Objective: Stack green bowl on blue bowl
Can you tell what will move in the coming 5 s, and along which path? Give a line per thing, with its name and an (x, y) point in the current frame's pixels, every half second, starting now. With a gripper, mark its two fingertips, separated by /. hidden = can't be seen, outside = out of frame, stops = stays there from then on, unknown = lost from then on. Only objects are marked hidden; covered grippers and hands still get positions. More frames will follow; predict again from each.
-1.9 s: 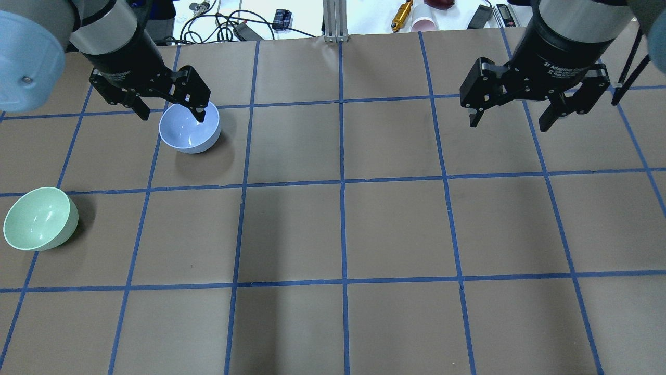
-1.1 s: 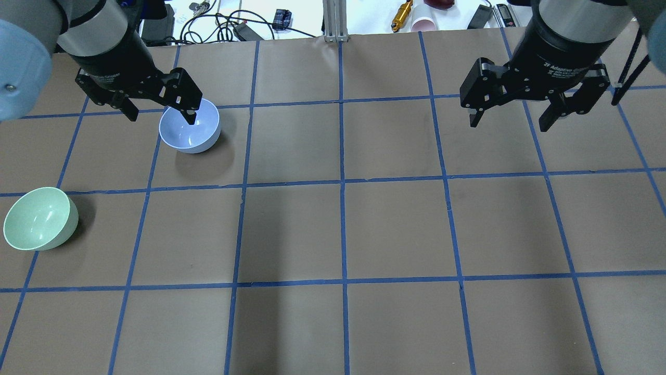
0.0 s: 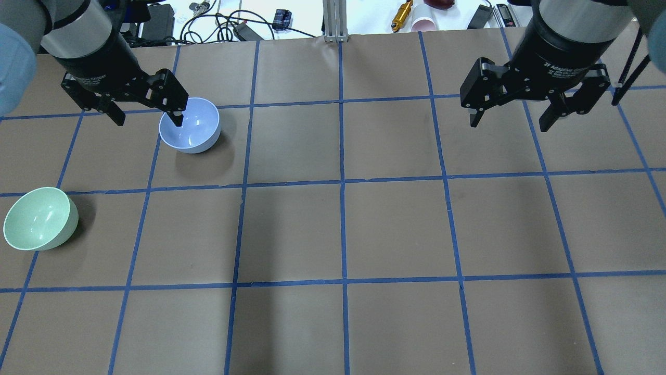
robot's left gripper: (125, 121)/(178, 121) (81, 134)/(131, 131) (47, 157)/(91, 156) (17, 172)/(57, 172) outside/(31, 186) outside/(16, 198) outside/(22, 211) (6, 217)/(33, 219) (17, 223)/(43, 225) (22, 227)/(47, 229) (28, 229)/(45, 230)

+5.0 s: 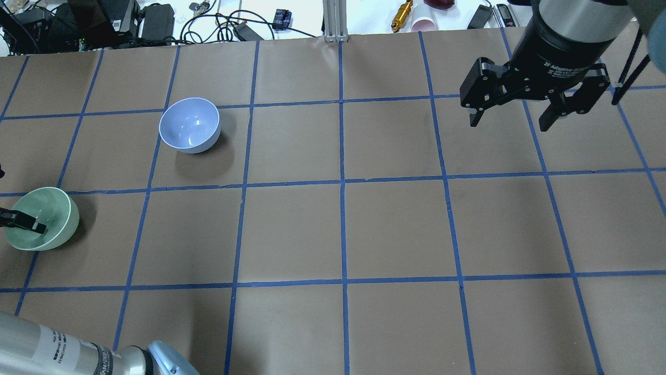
green bowl: (42, 219) (39, 221) (37, 218) (41, 207) (44, 196) (55, 172) (94, 126) (124, 106) (158, 90) (176, 91) (181, 98)
robot's left gripper: (28, 229)/(45, 230) (33, 229)/(39, 229) (32, 228)/(37, 228) (30, 224)/(34, 225) (33, 213)/(36, 213) (46, 180)/(49, 180) (84, 137)/(88, 136) (106, 121)/(111, 120) (142, 105)/(146, 104) (165, 104)/(169, 103) (164, 113)/(168, 112)

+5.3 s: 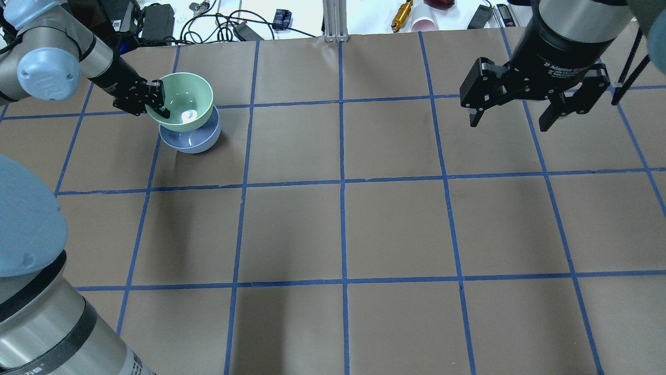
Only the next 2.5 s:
green bowl: (181, 102) (188, 121) stops
robot's left gripper: (165, 117)/(169, 115) (159, 122)/(170, 119) (142, 112)/(171, 103) (138, 93)/(177, 87) (154, 89)/(201, 85) (146, 113)/(199, 113)

